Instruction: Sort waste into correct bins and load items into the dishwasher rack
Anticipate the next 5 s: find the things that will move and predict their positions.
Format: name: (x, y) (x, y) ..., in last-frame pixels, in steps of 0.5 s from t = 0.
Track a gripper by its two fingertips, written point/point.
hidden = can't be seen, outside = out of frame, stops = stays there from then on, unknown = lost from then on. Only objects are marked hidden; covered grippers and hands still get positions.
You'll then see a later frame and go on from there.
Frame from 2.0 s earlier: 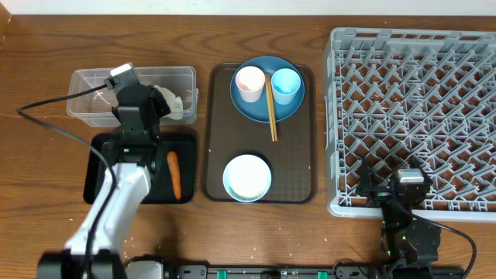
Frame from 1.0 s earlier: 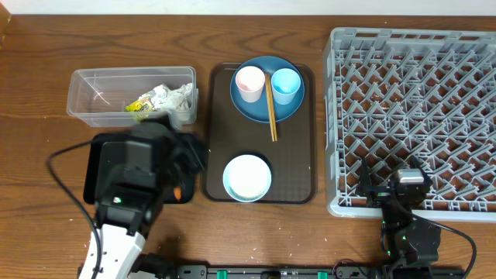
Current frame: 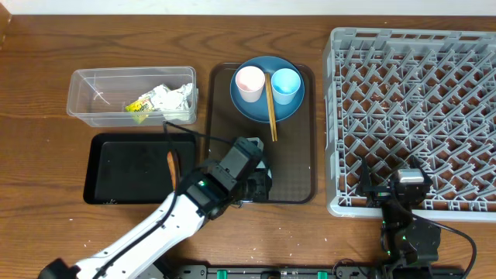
light blue bowl: (247, 178) (247, 178) (247, 177) (240, 176) (238, 175) (238, 175) (238, 175) (232, 169) (227, 162) (215, 157) (181, 154)
white rice: hidden hidden hidden (242, 175) (240, 174) (240, 174) (240, 174) (235, 168) (230, 162) (226, 157) hidden
robot's left gripper: (261, 183)/(270, 183) (263, 181)/(274, 182) (262, 183)/(273, 185) (262, 180)/(265, 180) (255, 177)/(262, 178) (252, 177)/(264, 180) (254, 180)/(266, 182) (259, 181)/(261, 181) (260, 176)/(261, 176) (236, 155)/(237, 156) (169, 142)/(170, 142)

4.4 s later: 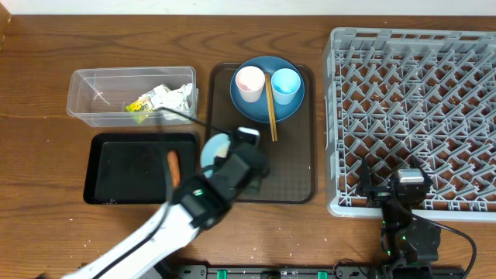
light blue bowl: (222, 157) (188, 154) (153, 151) (134, 148) (126, 146) (128, 146) (136, 146) (141, 145) (147, 146) stops
white rice: (226, 157) hidden hidden (131, 162) (121, 172) (122, 181) (124, 180) (125, 178) stops
robot's left gripper: (247, 160)/(248, 160) (177, 144)/(178, 143) (146, 142)/(147, 141) (141, 136)/(142, 135) (123, 137)/(123, 136) (123, 139)/(123, 139) (131, 138)/(131, 137) (135, 135)/(135, 135) (138, 134)/(138, 134) stops

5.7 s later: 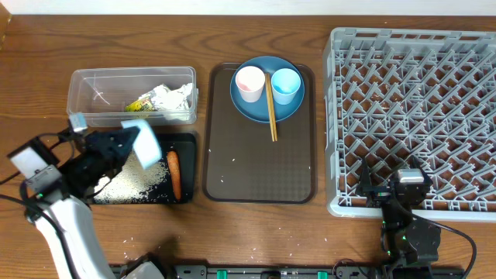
light blue bowl: (143, 143) (201, 150) (216, 158) (231, 165) (243, 170) stops
robot's left gripper: (139, 129)/(139, 129) (215, 143)/(216, 143) (256, 173)/(257, 173) (258, 170)/(266, 171) (233, 150)/(258, 153) (203, 146)/(239, 148) (203, 145)/(240, 146) (203, 144)/(240, 146) (203, 144)/(240, 146) (202, 143)/(240, 145) (168, 146)/(206, 136)
robot's right gripper: (365, 159)/(409, 157) (365, 159)/(409, 157) (365, 159)/(409, 157) (365, 159)/(409, 157) (365, 159)/(409, 157) (365, 159)/(409, 157) (363, 159)/(407, 157) (354, 161)/(392, 158) (354, 172)/(391, 172) (361, 151)/(405, 157) (320, 152)/(342, 151)

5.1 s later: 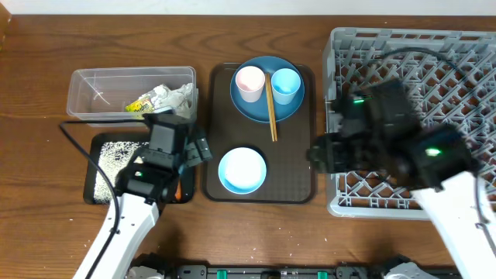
light blue bowl: (243, 170) (243, 170) (243, 170) (244, 171) (246, 172) (248, 172) (264, 160) (301, 128) (330, 122) (347, 136) (350, 147)
robot's left gripper: (162, 149)/(200, 137) (145, 158)/(179, 139) (140, 159)/(173, 140) stops
robot's right gripper: (307, 154)/(328, 151) (234, 166)/(251, 158) (219, 186)/(234, 177) (223, 185)/(229, 182) (228, 187)/(231, 185) (232, 186)/(232, 186) (238, 165)/(238, 165) (290, 121)/(290, 121) (333, 121)/(333, 121) (349, 136)/(349, 136) (353, 147)/(353, 147)

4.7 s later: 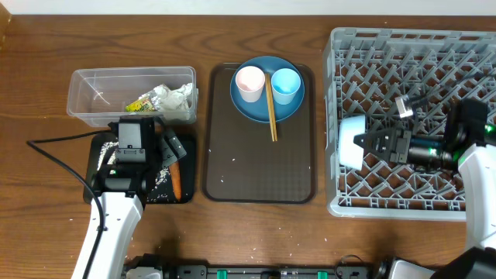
light blue bowl: (352, 143) (349, 150) (350, 154) (346, 153) (354, 156) (362, 160) (366, 166) (367, 166) (366, 167) (364, 173) (365, 174)
robot's right gripper: (355, 139)/(355, 139) (352, 149)/(352, 149) (351, 154)/(351, 154) (351, 153)/(351, 153) (353, 166)/(353, 166) (370, 182)/(372, 184) (383, 171)/(395, 182) (393, 159)/(393, 159) (367, 152)/(367, 152) (367, 168)/(367, 168) (344, 156)/(358, 158)

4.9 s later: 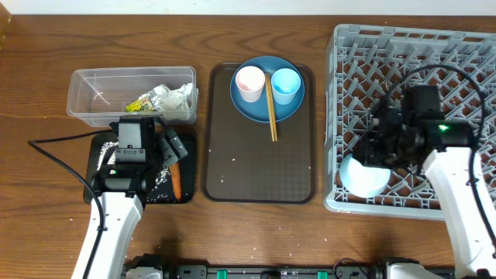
robot's left gripper: (142, 160)/(175, 140) (142, 160)/(175, 140) (142, 160)/(175, 140) (142, 159)/(175, 140) (142, 159)/(175, 140) (142, 160)/(175, 140) (142, 159)/(175, 140) (142, 159)/(175, 140) (143, 159)/(176, 140) (154, 158)/(186, 139) (155, 156)/(187, 138)
robot's right gripper: (351, 155)/(360, 156) (333, 154)/(349, 155) (327, 159)/(335, 159) (333, 167)/(334, 167) (337, 173)/(337, 173) (336, 177)/(341, 177) (315, 157)/(351, 157) (303, 106)/(320, 103) (287, 101)/(316, 92) (303, 114)/(318, 111) (278, 123)/(287, 124)

